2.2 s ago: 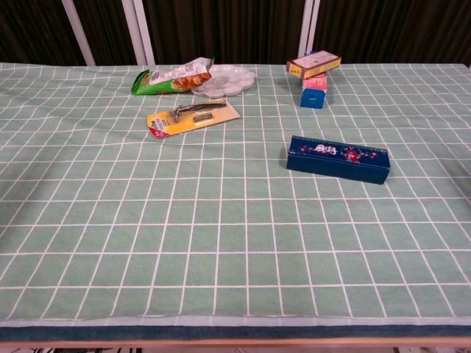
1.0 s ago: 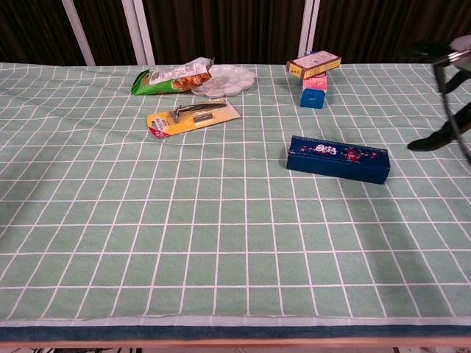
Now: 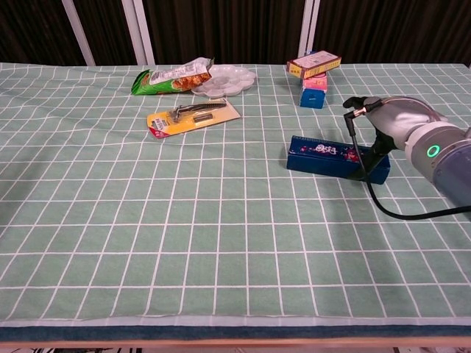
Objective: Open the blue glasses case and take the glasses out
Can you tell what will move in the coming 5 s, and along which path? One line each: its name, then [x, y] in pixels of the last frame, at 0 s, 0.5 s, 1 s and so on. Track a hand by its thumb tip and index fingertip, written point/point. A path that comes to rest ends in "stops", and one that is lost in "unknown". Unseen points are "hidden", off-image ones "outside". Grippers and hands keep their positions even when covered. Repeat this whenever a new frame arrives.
robot hand: [349, 177]/[344, 105] [358, 172]/[354, 102] [341, 161]/[335, 105] [318, 156]/[309, 113] [305, 161]/[293, 126] [313, 169]/[295, 133] [319, 173]/[300, 138] [319, 175]/[302, 141] [322, 170]/[305, 140] [327, 160]/[310, 130] [332, 139]/[316, 99]

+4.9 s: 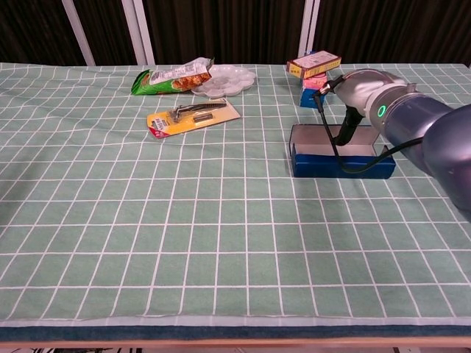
blue glasses case: [340, 152] [339, 152] [339, 153] [335, 155] [340, 164] [350, 178] [352, 180] [355, 181] [374, 187] [401, 195] [413, 197]
black wire-frame glasses: hidden hidden hidden hidden hidden [375, 179] [376, 179] [378, 180] [393, 179] [410, 181] [415, 179]
robot hand: [333, 143]/[313, 98] [325, 126]/[330, 105] [339, 167]/[325, 130] [324, 184]/[314, 153] [344, 193]/[334, 165] [385, 197]/[373, 173] [381, 189]/[369, 123] [376, 198]/[368, 132] [414, 194]/[405, 129] [450, 190]/[442, 125] [460, 181]/[452, 123]

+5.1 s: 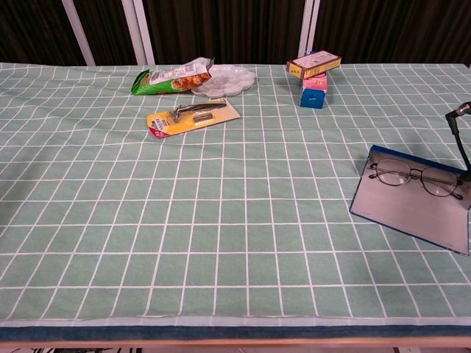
blue glasses case: [414, 197] [419, 194] [419, 189] [411, 185] stops
black wire-frame glasses: [416, 178] [414, 174] [407, 170] [401, 166] stops
robot hand: [461, 179]/[453, 122] [453, 171]/[443, 118] [436, 162]/[425, 110] [417, 156]/[406, 110] [407, 153]/[406, 117] [402, 144]/[399, 125] [397, 144]/[393, 130] [400, 150]/[397, 140] [398, 156]/[397, 146] stops

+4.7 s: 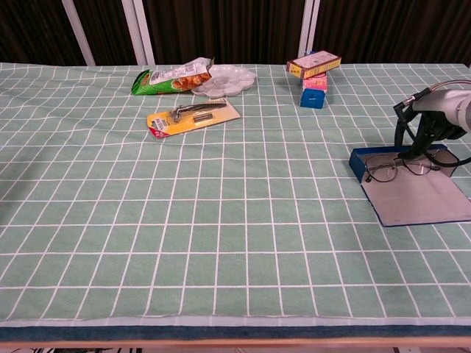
blue glasses case: [411, 185] [411, 186] [408, 185] [396, 169] [383, 160] [374, 152] [369, 146] [371, 152] [372, 162] stops
black wire-frame glasses: [401, 166] [403, 166] [400, 165] [389, 148] [377, 138] [371, 134] [375, 148] [398, 198] stops
robot hand: [398, 156]/[398, 149] [400, 155]/[400, 149] [398, 154]/[398, 148] [390, 137]/[390, 131] [377, 127]/[378, 120] [369, 119]/[371, 111] [366, 114]/[369, 105] [369, 122]/[371, 102] [371, 139]/[374, 85] [380, 140]/[378, 115] [408, 180]/[403, 161]

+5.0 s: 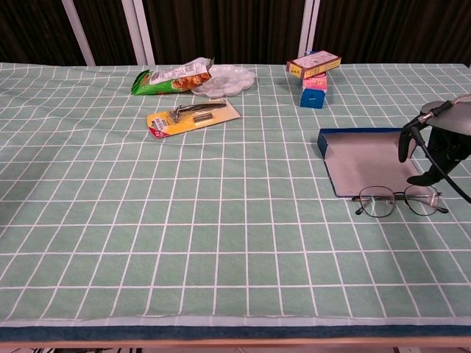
black wire-frame glasses: [400, 201] [400, 201] [400, 201] [400, 201] [400, 201] [402, 200] [398, 197] [390, 186] [354, 181] [288, 190] [268, 209]
robot hand: [408, 180]/[403, 161] [403, 185]/[398, 171] [402, 192]/[398, 180] [402, 197]/[400, 187] [403, 200]/[402, 192] [404, 198]/[402, 194] [402, 194]/[399, 190] [394, 182]/[391, 178] [359, 175]/[355, 171] [294, 188]/[290, 182] [265, 213]/[263, 181]

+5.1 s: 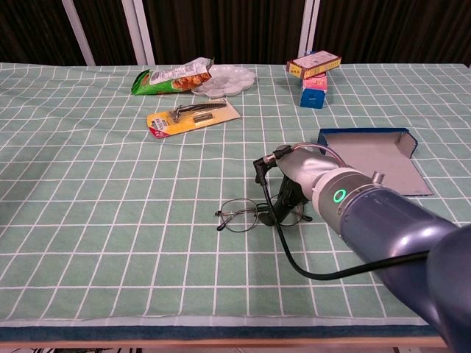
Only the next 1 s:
robot hand: [260, 218]/[258, 181] [301, 174]/[293, 115] outside

